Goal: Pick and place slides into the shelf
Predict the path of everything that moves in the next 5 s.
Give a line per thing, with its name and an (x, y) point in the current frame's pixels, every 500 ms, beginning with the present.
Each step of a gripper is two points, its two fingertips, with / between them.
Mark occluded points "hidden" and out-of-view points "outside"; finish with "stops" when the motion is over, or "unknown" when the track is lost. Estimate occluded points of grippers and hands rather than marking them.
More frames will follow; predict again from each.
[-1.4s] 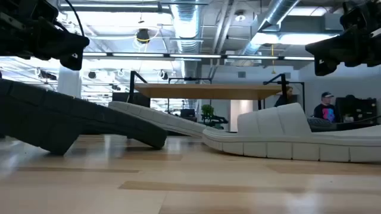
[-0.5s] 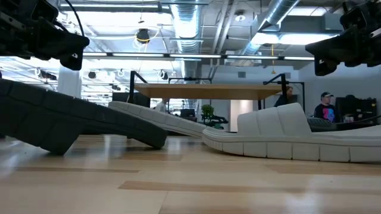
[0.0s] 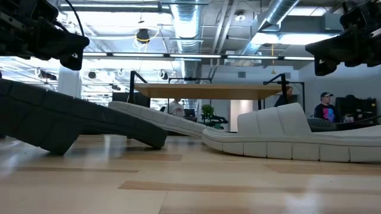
robot's left gripper: (88, 44)/(88, 44) (88, 44)/(88, 44) (88, 44)/(88, 44) (97, 43)/(97, 43) (97, 14)/(97, 14) outside stops
robot's right gripper: (306, 49)/(306, 49) (306, 49)/(306, 49) (306, 49)/(306, 49) (306, 49)/(306, 49) (306, 46)/(306, 46) (305, 36)/(305, 36) (305, 11)/(305, 11) outside outside outside outside

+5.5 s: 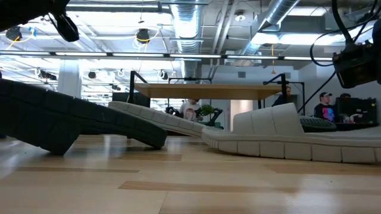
white slide sandal: (293, 138) (295, 135) (297, 132) (284, 98) (261, 45) (247, 33) (237, 32) (227, 46) (221, 60) (222, 68) (224, 69)
robot's left gripper: outside outside outside outside outside outside outside outside (91, 3)/(91, 3) stops
robot's right gripper: outside outside outside outside (312, 45)/(313, 47) (262, 25)/(262, 26) (255, 26)/(255, 27) (248, 41)/(249, 42) (235, 57)/(236, 58) (234, 63)/(235, 64) (235, 65)/(235, 65)

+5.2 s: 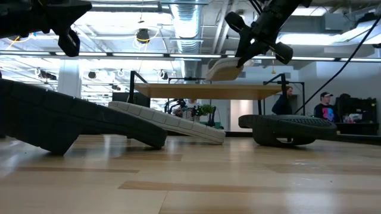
white slide sandal: (224, 69) (224, 68) (222, 71) (220, 75) stops
robot's left gripper: (92, 6)/(92, 6) (91, 5)/(91, 5) (91, 5)/(91, 5) (90, 4)/(90, 4) (90, 4)/(90, 4) (91, 6)/(91, 6) (91, 6)/(91, 6) (92, 12)/(92, 12) (97, 35)/(97, 35) (95, 76)/(95, 76) (98, 100)/(99, 98)
robot's right gripper: (235, 65)/(235, 65) (234, 62)/(234, 63) (222, 71)/(223, 71) (228, 76)/(229, 76) (226, 75)/(231, 78) (222, 72)/(235, 81) (225, 50)/(238, 62) outside/(242, 11) outside outside outside

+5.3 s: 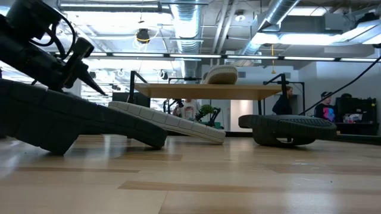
white slide sandal: (164, 123) (164, 123) (164, 123) (165, 123) (166, 123) (168, 123) (171, 122) (173, 101) (173, 67) (177, 23) hidden
robot's left gripper: (99, 106)/(106, 96) (104, 102)/(112, 88) (104, 111)/(112, 99) (108, 114)/(116, 102) (117, 113)/(124, 101) (123, 115)/(129, 103) (126, 109)/(127, 107) (133, 96)/(134, 94) (137, 63)/(138, 61) outside outside

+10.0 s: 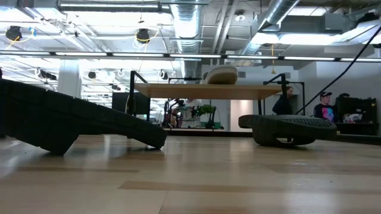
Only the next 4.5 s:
white slide sandal: hidden hidden hidden hidden (243, 9) (249, 32) (258, 46) (256, 48) (255, 54) (254, 62)
robot's right gripper: outside outside outside outside outside (261, 16)/(262, 14) (262, 33)/(263, 31) (263, 32)/(263, 29) (259, 42)/(259, 40) (258, 49)/(258, 47)

